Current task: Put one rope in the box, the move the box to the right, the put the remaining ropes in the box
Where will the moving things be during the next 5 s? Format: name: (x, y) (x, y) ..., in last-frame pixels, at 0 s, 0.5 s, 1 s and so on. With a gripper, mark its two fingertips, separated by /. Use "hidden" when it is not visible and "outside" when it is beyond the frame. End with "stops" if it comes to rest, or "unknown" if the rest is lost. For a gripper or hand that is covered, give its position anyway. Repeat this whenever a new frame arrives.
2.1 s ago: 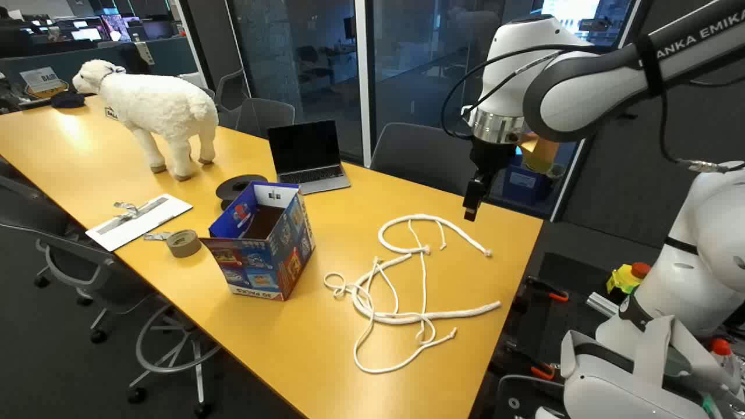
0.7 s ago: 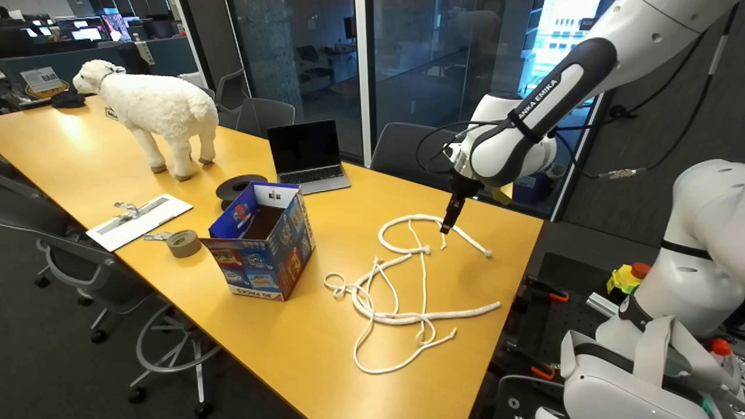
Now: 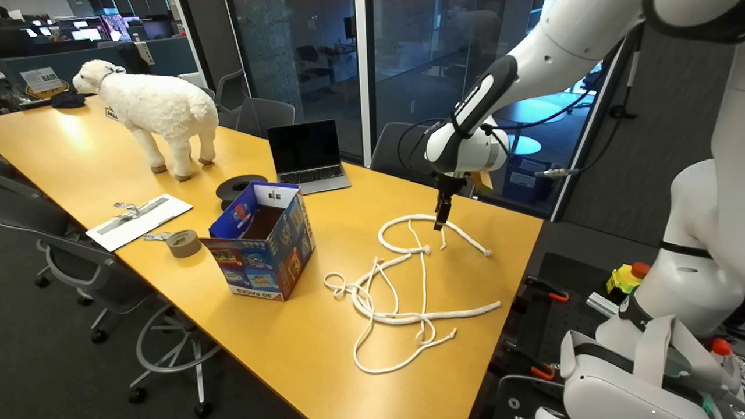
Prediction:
thick white rope with knotted ends: (428, 234) (427, 233) (427, 231) (427, 229) (427, 227) (427, 227) (427, 226) (426, 224) (414, 219) (392, 213) (353, 179)
gripper: (438, 212)/(438, 229) (432, 218)/(429, 234) (424, 204)/(419, 221) (418, 200)/(413, 216) (418, 202)/(412, 216) (418, 204)/(412, 217) (419, 204)/(413, 217) (415, 208)/(413, 213) (411, 211)/(410, 212) (384, 195)/(382, 196) (350, 152)/(348, 152)

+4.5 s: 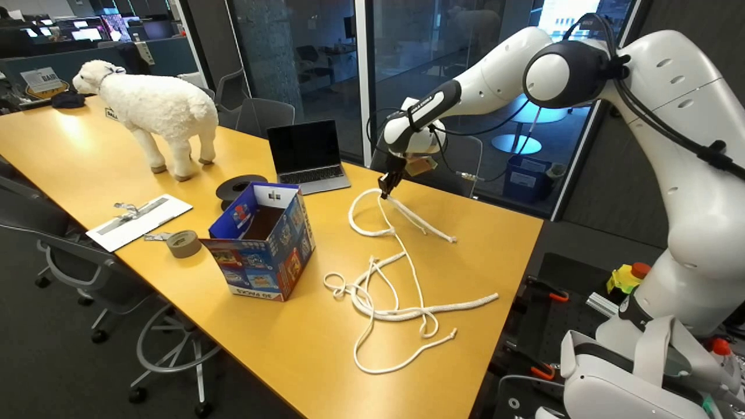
thick white rope with knotted ends: (395, 215) (356, 181) (317, 147) (280, 127) (250, 134) (243, 153) (247, 158) (247, 155) (247, 147) (246, 134) (246, 135)
gripper: (386, 198)/(385, 198) (352, 155)/(350, 155) (323, 110)/(321, 110) (286, 82)/(283, 81) (251, 92)/(247, 91) (242, 110)/(239, 109) (245, 118)/(242, 118) (248, 116)/(245, 116) (246, 107)/(244, 106) (246, 92)/(243, 92) (249, 99)/(246, 98)

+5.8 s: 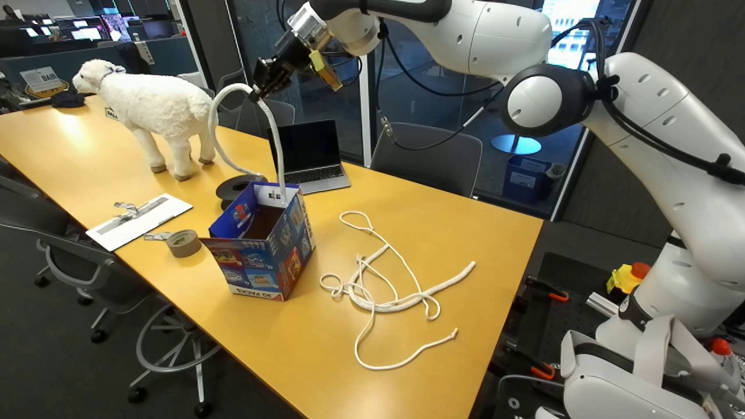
thick white rope with knotted ends: (248, 141) (242, 143) (239, 157) (239, 176) (244, 192) (257, 194) (258, 194) (258, 194) (257, 195) (249, 210) (248, 230)
gripper: (255, 102)/(253, 101) (249, 97)/(247, 96) (249, 124)/(247, 123) (252, 148)/(251, 147) (265, 174)/(264, 173) (285, 173)/(284, 172) (300, 174)/(300, 173) (298, 178)/(299, 178) (273, 166)/(273, 166) (264, 187)/(265, 187) (263, 213)/(264, 213)

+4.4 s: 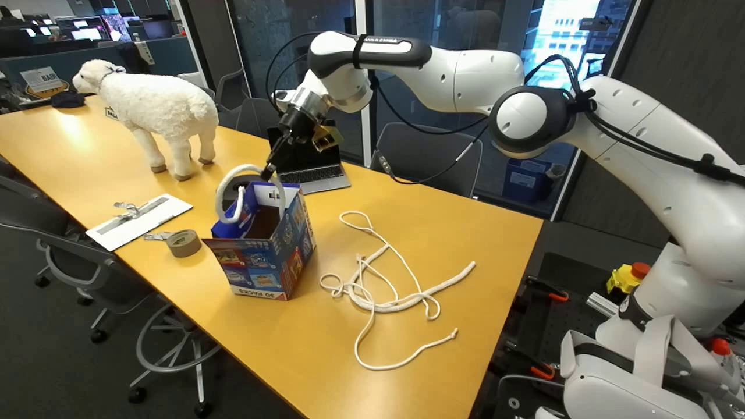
thick white rope with knotted ends: (249, 206) (247, 228) (252, 237) (256, 242) hidden hidden hidden hidden hidden hidden hidden
blue cardboard snack box: (263, 241) (263, 241) (263, 241) (263, 241) (263, 241) (263, 241) (263, 241) (260, 240) (257, 238) (266, 235) (289, 229)
gripper: (265, 180)/(266, 180) (263, 211)/(264, 210) (261, 213)/(263, 213) (259, 211)/(258, 219) (270, 202)/(277, 214) (281, 191)/(295, 200) (278, 207)/(296, 218) (272, 222)/(291, 232) (278, 228)/(285, 233) (290, 236)/(291, 236) (320, 237)/(320, 237)

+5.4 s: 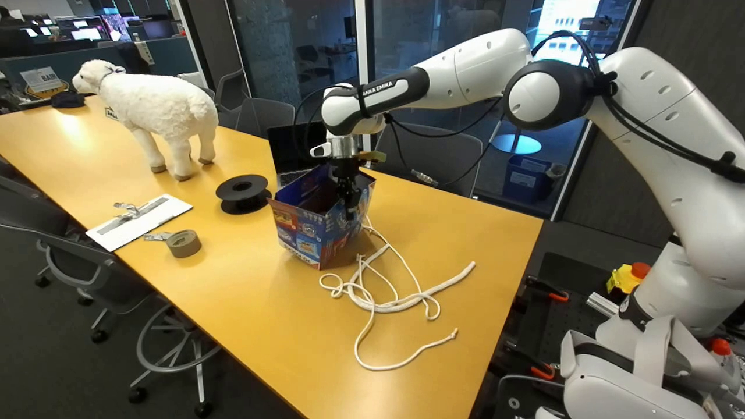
blue cardboard snack box: (322, 216) (355, 209) (369, 205) (365, 199) stops
gripper: (351, 220)/(351, 220) (377, 206)/(377, 206) (382, 205)/(383, 205) (369, 200)/(369, 200) (366, 197)/(366, 199) (377, 182)/(372, 189) (385, 162)/(375, 173) (411, 147)/(396, 161) (437, 186)/(419, 199) (456, 221)/(437, 231) (443, 235)/(423, 244)

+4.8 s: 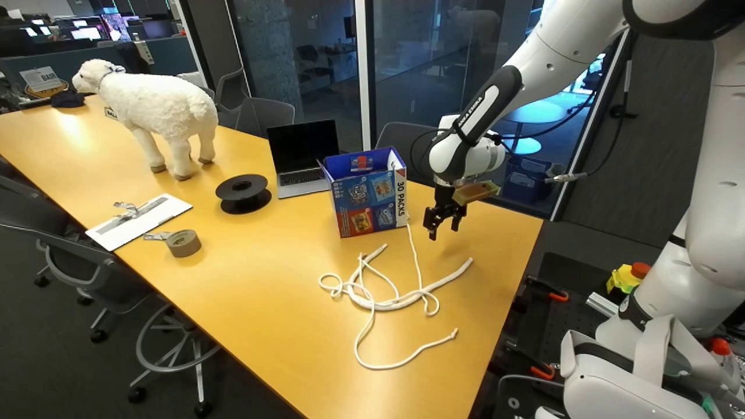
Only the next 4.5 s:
long thin white rope: (389, 293) (389, 293) (389, 293) (389, 293) (389, 293) (389, 293) (389, 293) (395, 278) (401, 261) (407, 244)
thick plain white rope: (402, 284) (402, 284) (402, 284) (402, 284) (402, 284) (402, 284) (402, 284) (399, 269) (395, 252) (392, 236)
gripper: (454, 230)/(434, 239) (428, 241)/(408, 250) (424, 241)/(405, 252) (422, 237)/(402, 248) (423, 238)/(403, 248) (416, 240)/(405, 246) (411, 242)/(408, 243) (417, 224)/(415, 225) (427, 164)/(425, 165) (415, 109)/(412, 109)

